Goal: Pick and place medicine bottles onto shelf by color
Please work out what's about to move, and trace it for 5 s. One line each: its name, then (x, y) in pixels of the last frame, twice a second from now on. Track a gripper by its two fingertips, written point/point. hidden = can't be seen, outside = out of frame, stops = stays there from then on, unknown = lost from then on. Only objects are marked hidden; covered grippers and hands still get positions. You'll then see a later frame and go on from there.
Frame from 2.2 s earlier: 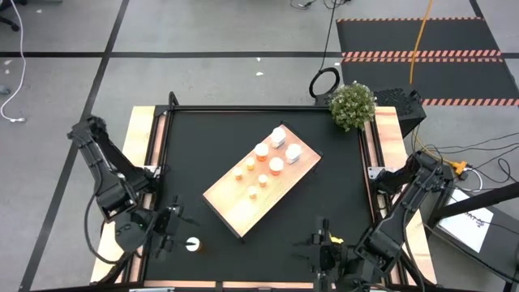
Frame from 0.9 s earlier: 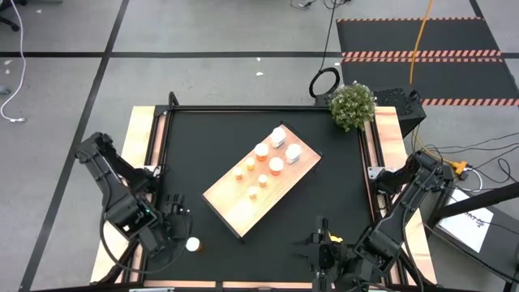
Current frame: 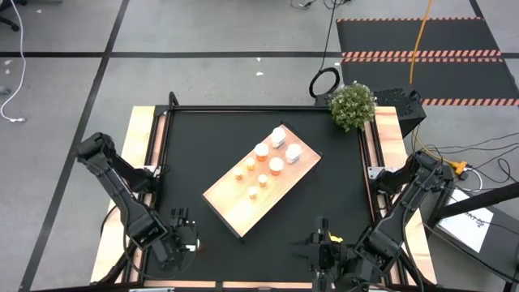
left gripper: (199, 234)/(191, 254) (200, 235)/(192, 255) (200, 237)/(192, 256) (200, 238)/(192, 256) (200, 238)/(192, 256) (200, 237)/(193, 255) (200, 238)/(193, 253) (200, 238)/(194, 251) (197, 240)/(192, 253) (194, 240)/(189, 253) (201, 227)/(195, 240)

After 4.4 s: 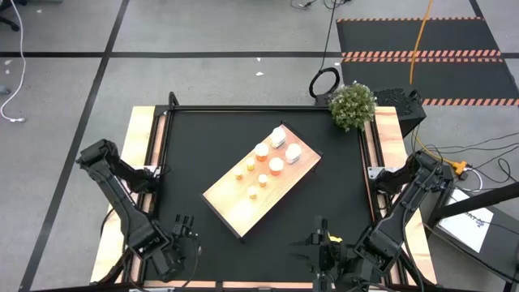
left gripper: (193, 243)/(187, 255) (199, 230)/(193, 243) (206, 217)/(199, 230) (212, 205)/(206, 218) (218, 195)/(214, 209) (225, 186)/(221, 200) (225, 185)/(222, 199) (225, 184)/(222, 198) (225, 185)/(222, 199) (225, 184)/(221, 203) (222, 186)/(218, 205)

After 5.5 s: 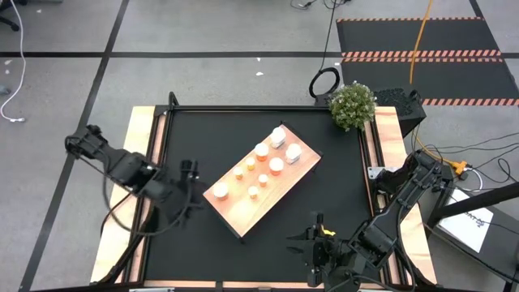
left gripper: (207, 186)/(201, 207) (202, 191)/(198, 212) (198, 195)/(194, 216) stops
right gripper: (285, 238)/(285, 248) (290, 242)/(289, 253) (294, 246)/(293, 259) (300, 247)/(299, 262) (306, 247)/(305, 264) (308, 247)/(307, 264) (307, 246)/(308, 264) (304, 245)/(307, 263) (304, 246)/(307, 262) (301, 247)/(304, 260) (293, 246)/(297, 259)

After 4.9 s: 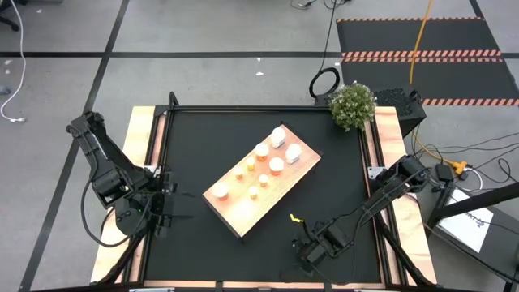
orange bottle with white cap: hidden (286, 254) (269, 234) (252, 213) (244, 205) (242, 205) (240, 204) (240, 203) (239, 206) stops
left gripper: (196, 195)/(194, 217) (196, 195)/(194, 217) (196, 195)/(194, 216) (196, 195)/(194, 216) (197, 193)/(195, 214) (199, 191)/(197, 211) (200, 188)/(198, 208) (201, 184)/(200, 205) stops
right gripper: (295, 246)/(299, 259) (282, 247)/(287, 260) (267, 227)/(271, 240) (251, 207)/(254, 220) (244, 199)/(246, 212) (242, 198)/(245, 212) (240, 198)/(243, 212) (240, 197)/(242, 211) (239, 199)/(241, 213) stops

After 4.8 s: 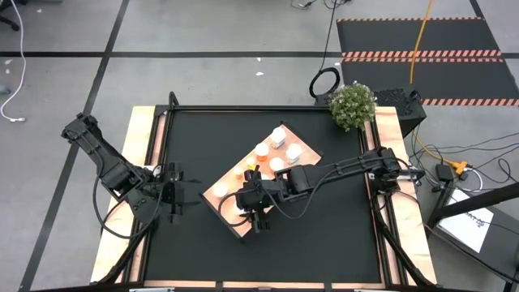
left gripper: (202, 182)/(201, 203) (202, 182)/(201, 203) (202, 182)/(201, 203) (202, 183)/(202, 203) (203, 183)/(202, 204) (203, 183)/(202, 204) (200, 173)/(201, 193) (198, 167)/(198, 183) (196, 165)/(195, 176) (196, 174)/(196, 180) (196, 181)/(196, 183)
right gripper: (238, 201)/(240, 216) (236, 199)/(238, 216) (238, 201)/(239, 217) (242, 207)/(243, 219) (247, 213)/(247, 221) (244, 212)/(245, 217) (259, 225)/(260, 231) (292, 210)/(296, 218) (319, 197)/(324, 206) (318, 191)/(320, 197) (317, 187)/(317, 192)

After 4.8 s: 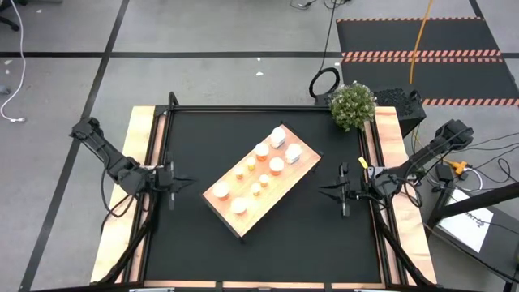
right gripper: (317, 187)/(317, 191) (317, 188)/(317, 192) (317, 189)/(317, 193) (318, 191)/(318, 195) (319, 193)/(319, 197) (320, 194)/(320, 197) (321, 195)/(321, 197) (325, 191)/(325, 194) (331, 185)/(331, 191) (336, 179)/(336, 187) (334, 175)/(334, 182)

